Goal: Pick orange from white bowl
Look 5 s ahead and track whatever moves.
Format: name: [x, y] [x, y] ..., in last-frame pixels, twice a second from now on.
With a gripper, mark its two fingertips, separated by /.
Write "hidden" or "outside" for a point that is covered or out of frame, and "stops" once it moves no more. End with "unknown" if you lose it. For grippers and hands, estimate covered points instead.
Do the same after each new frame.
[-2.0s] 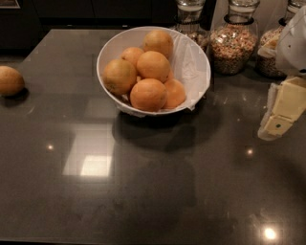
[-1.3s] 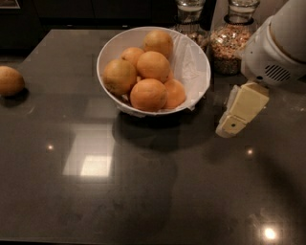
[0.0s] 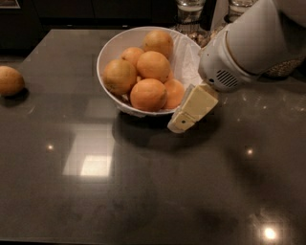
reddish orange: [149, 95] [149, 95] [149, 95] [149, 95] [149, 95] [149, 95] [149, 95] [148, 95] [146, 94] [144, 95] [142, 95]
robot gripper: [174, 129]/[200, 54] [163, 127]/[193, 56] [154, 124]/[186, 59] [148, 118]/[179, 65] [148, 107]/[168, 77] [145, 108]/[167, 75] [139, 107]/[163, 75] [138, 105]/[159, 77] [137, 103]/[156, 78] [136, 104]/[155, 78] [135, 104]/[153, 79]

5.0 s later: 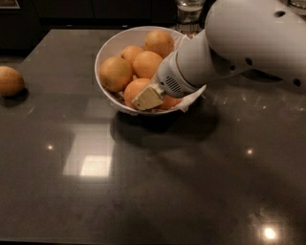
reddish orange: [142, 95] [143, 94] [152, 94] [140, 93] stops
robot gripper: [135, 104]/[153, 79] [135, 103]/[153, 79] [149, 78]/[153, 74] [162, 49]/[166, 45] [159, 47]/[163, 43] [151, 61]/[168, 38] [141, 86]/[184, 23] [142, 81]/[185, 19] [144, 67]/[189, 7] [153, 62]/[193, 5] [157, 63]/[193, 7]

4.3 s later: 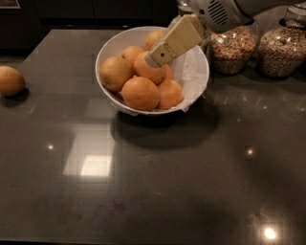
robot gripper: [151, 62]/[193, 4] [155, 63]/[193, 6] [158, 64]/[192, 11] [160, 65]/[190, 18] [163, 63]/[185, 27] [159, 66]/[179, 32] [154, 71]/[172, 37] [150, 73]/[168, 39] [150, 69]/[168, 37] [148, 71]/[165, 39] [145, 72]/[160, 43]

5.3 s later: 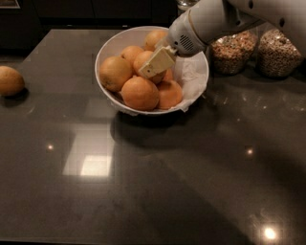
bright orange: [150, 67] [149, 67] [149, 67] [149, 67] [149, 67] [150, 67] [150, 67] [150, 67] [151, 67] [152, 59] [156, 50]
robot gripper: [142, 74]/[157, 45] [141, 74]/[155, 47] [139, 74]/[153, 48] [139, 73]/[152, 49] [139, 74]/[153, 50] [140, 74]/[154, 50] [142, 75]/[157, 50] [142, 75]/[157, 50] [142, 73]/[157, 49] [143, 64]/[158, 41] [148, 56]/[163, 31]

